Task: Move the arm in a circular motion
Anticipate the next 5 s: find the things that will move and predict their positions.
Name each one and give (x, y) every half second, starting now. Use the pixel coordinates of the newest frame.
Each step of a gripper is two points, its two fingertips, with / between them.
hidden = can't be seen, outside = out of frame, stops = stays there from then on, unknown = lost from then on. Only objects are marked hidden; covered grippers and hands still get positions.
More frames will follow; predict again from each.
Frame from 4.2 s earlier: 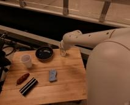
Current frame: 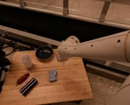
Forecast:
robot's right gripper: (59, 61)/(60, 60) (60, 60)/(61, 60) (60, 59)/(61, 59) (60, 59)/(61, 59) (61, 56)/(61, 56) (57, 52)/(59, 52) (53, 55)/(54, 55) (54, 58)/(55, 58) (57, 60)/(58, 60) (57, 59)/(58, 59) (58, 59)/(59, 58)

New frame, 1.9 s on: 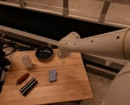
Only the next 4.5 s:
robot's right gripper: (60, 57)/(61, 57) (58, 52)/(59, 52) (55, 54)/(56, 54) (54, 58)/(55, 58) (57, 59)/(58, 59) (57, 59)/(58, 59) (58, 59)/(59, 59) (58, 59)/(58, 58) (58, 59)/(59, 59) (58, 60)/(59, 59)

